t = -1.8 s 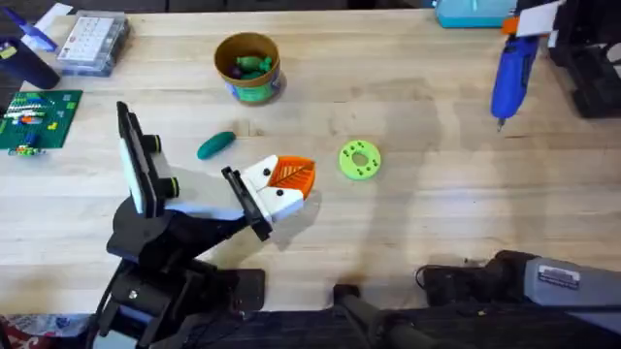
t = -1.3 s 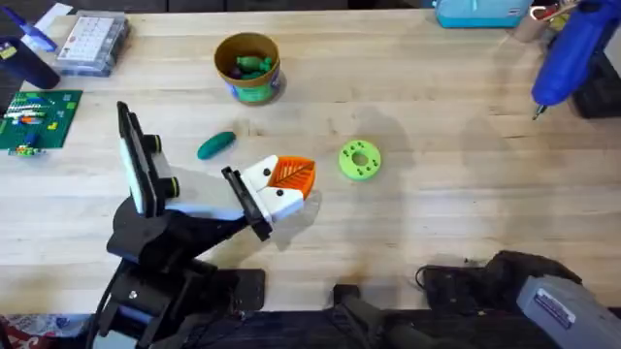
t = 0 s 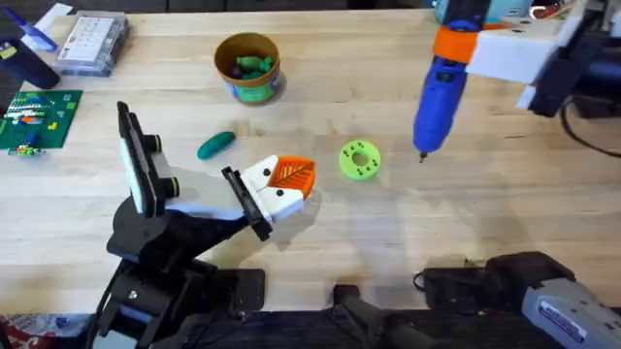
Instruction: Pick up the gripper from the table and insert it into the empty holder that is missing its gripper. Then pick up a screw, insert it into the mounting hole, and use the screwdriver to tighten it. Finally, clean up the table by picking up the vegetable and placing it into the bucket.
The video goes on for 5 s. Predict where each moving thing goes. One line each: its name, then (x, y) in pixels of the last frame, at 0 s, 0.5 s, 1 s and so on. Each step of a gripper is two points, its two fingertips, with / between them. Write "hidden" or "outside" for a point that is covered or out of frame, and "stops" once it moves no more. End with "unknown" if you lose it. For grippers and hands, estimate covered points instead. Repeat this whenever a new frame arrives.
blue electric screwdriver: (449, 66) (404, 70) (439, 50) (357, 41) (304, 58) (284, 66) (276, 72) (271, 76) (270, 77) (266, 75) (261, 73)
robot's right gripper: (437, 38)/(437, 38) (388, 51)/(388, 51) (427, 16)/(428, 15) (339, 9)/(340, 7) (282, 22)/(283, 20) (261, 41)/(261, 40) (256, 52)/(256, 51) (253, 59)/(254, 58) (251, 63)/(251, 61) (250, 64)/(251, 62) (240, 60)/(241, 59)

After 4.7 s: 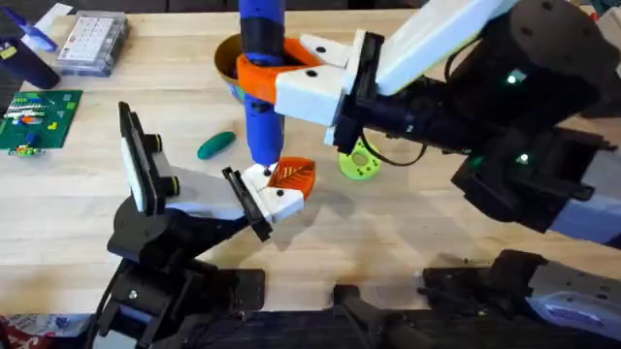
blue electric screwdriver: (263, 74) (260, 73) (257, 72) (254, 72) (252, 56) (250, 40) (248, 24) (230, 62) (226, 65) (224, 67) (224, 70)
robot's right gripper: (244, 60)/(245, 59) (238, 60)/(239, 59) (237, 62)/(238, 60) (237, 62)/(238, 61) (245, 59)/(246, 58) (237, 24)/(238, 23) outside (205, 51)/(206, 50) (200, 46)/(201, 44) (199, 54)/(199, 52) (200, 58)/(200, 57)

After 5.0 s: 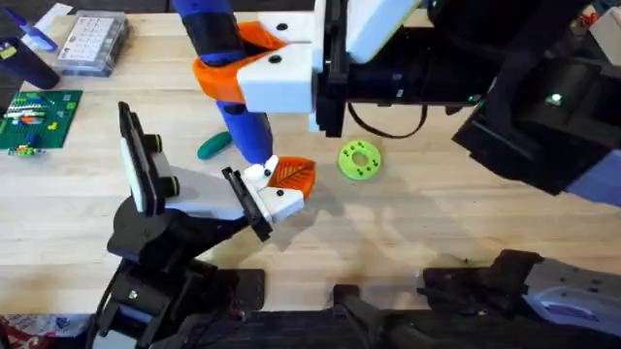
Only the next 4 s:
blue electric screwdriver: (224, 70) (225, 76) (227, 75) (228, 76) (230, 74) (234, 72) (237, 73) (234, 80) (230, 86)
robot's right gripper: (200, 58)/(200, 57) (203, 71)/(204, 70) (205, 71)/(206, 70) (206, 73)/(207, 72) (203, 68)/(204, 67) (213, 67)/(213, 66) (216, 68)/(217, 67) (213, 81)/(214, 80) (212, 93)/(212, 92)

